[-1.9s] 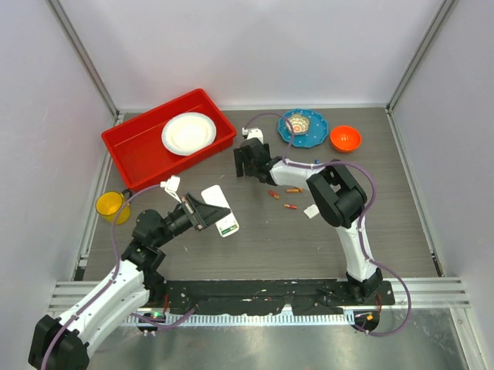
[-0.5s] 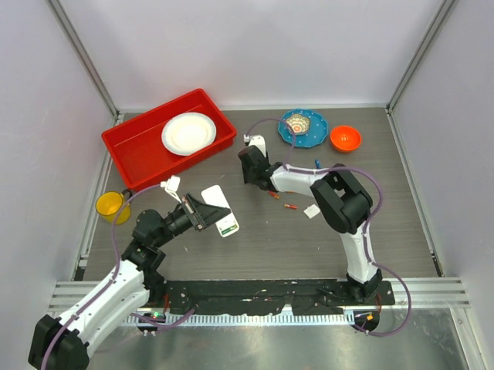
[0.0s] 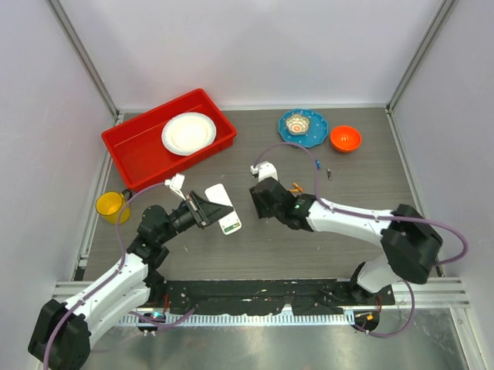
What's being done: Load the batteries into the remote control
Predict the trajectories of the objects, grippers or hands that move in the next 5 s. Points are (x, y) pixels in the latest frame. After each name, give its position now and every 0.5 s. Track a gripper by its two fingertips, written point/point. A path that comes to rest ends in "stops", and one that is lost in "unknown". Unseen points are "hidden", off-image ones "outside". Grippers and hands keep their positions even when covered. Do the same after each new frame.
white remote control: (223, 209) (235, 206) (239, 204) hidden hidden hidden hidden hidden hidden hidden (243, 201)
green battery: (232, 227) (242, 224) (247, 220) hidden hidden hidden hidden hidden hidden hidden (252, 217)
robot's left gripper: (231, 208)/(232, 207) (243, 206)/(244, 205) (249, 206)/(250, 205) (251, 202)/(251, 200) stops
robot's right gripper: (260, 205)/(271, 200) (268, 210)/(281, 204) (262, 213)/(274, 205) (252, 218)/(264, 208) (250, 220)/(261, 211) (248, 219)/(259, 209) (246, 216)/(257, 207) (245, 217)/(257, 207) (244, 217)/(258, 206) (237, 214)/(255, 201) (265, 192)/(285, 187)

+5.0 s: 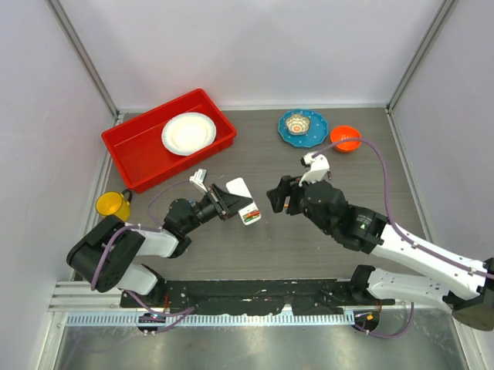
robot's right gripper: (267, 193)/(286, 190) (259, 203)/(275, 201) (258, 202)/(274, 200) (258, 204)/(274, 202) (257, 204)/(273, 202) (260, 202)/(276, 201) (261, 202)/(277, 201) stops

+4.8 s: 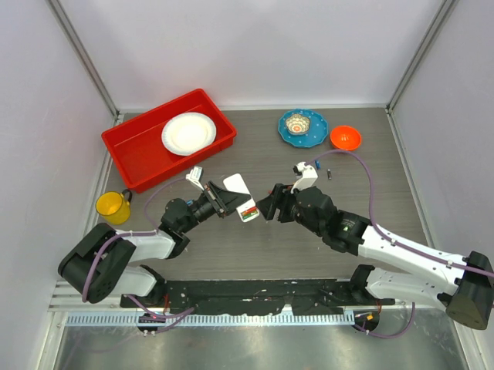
white remote control: (242, 197) (241, 196) (241, 191) (241, 188) stops
red-orange battery: (249, 211) (249, 210) (249, 205) (250, 201) stops
green battery: (250, 214) (250, 213) (251, 208) (252, 204) stops
robot's left gripper: (250, 197)/(250, 195) (249, 196)/(250, 194) (249, 193)/(249, 192) (250, 185)/(250, 184) stops
robot's right gripper: (257, 205)/(273, 203) (260, 207)/(277, 205) (261, 197)/(278, 197) (267, 193)/(273, 199) (260, 194)/(264, 199) (258, 193)/(260, 198) (258, 193)/(259, 198) (257, 194)/(259, 199) (257, 195)/(258, 199) (255, 196)/(257, 199) (250, 200)/(253, 203)

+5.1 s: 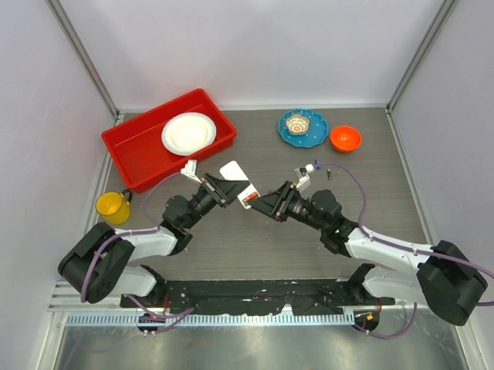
robot's right gripper: (250, 202)/(252, 205) (248, 203)/(253, 208) (249, 204)/(256, 206) (255, 195)/(263, 199) (257, 187)/(265, 193) (256, 186)/(262, 192) (255, 188)/(261, 193) (254, 189)/(258, 192) (252, 190)/(255, 193) stops

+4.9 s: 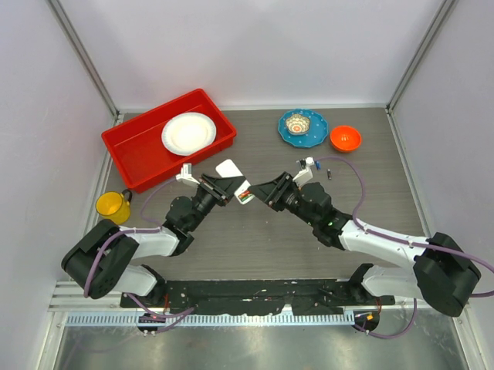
robot's right gripper: (249, 189)/(252, 192) (249, 190)/(253, 192) (248, 193)/(255, 195) (253, 190)/(260, 194) (254, 195)/(260, 198) (255, 193)/(261, 196) (255, 192)/(260, 195) (256, 193)/(258, 195) (256, 193)/(263, 196) stops

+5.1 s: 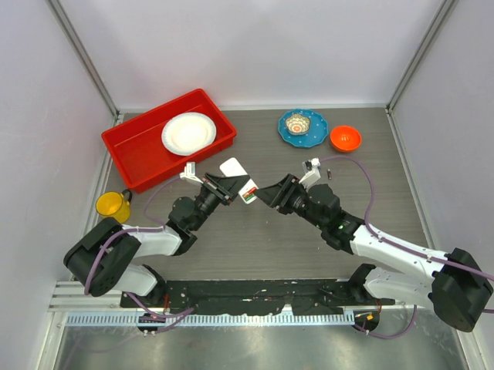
white remote control: (240, 180) (240, 181) (241, 181) (241, 181) (240, 179) (240, 180) (240, 182) (244, 195) (247, 205) stops
red-orange battery: (249, 193) (249, 193) (249, 194) (249, 193) (249, 191) (250, 192) (250, 193) (249, 209) (250, 219) stops
green battery: (251, 196) (251, 197) (251, 197) (251, 197) (251, 194) (252, 195) (252, 196) (250, 212) (251, 222) stops
robot's left gripper: (248, 177)/(248, 176) (248, 177)/(249, 176) (249, 178)/(250, 177) (249, 178)/(250, 177) (249, 176)/(249, 174) (249, 176)/(249, 174) (248, 177)/(248, 176) (251, 190)/(252, 188) (254, 206)/(255, 204) stops
robot's right gripper: (255, 192)/(262, 195) (256, 190)/(263, 192) (254, 189)/(261, 191) (254, 188)/(258, 189) (254, 187)/(257, 188) (254, 187)/(258, 188) (263, 178)/(276, 181) (296, 191)/(314, 194) (302, 210)/(324, 208) stops

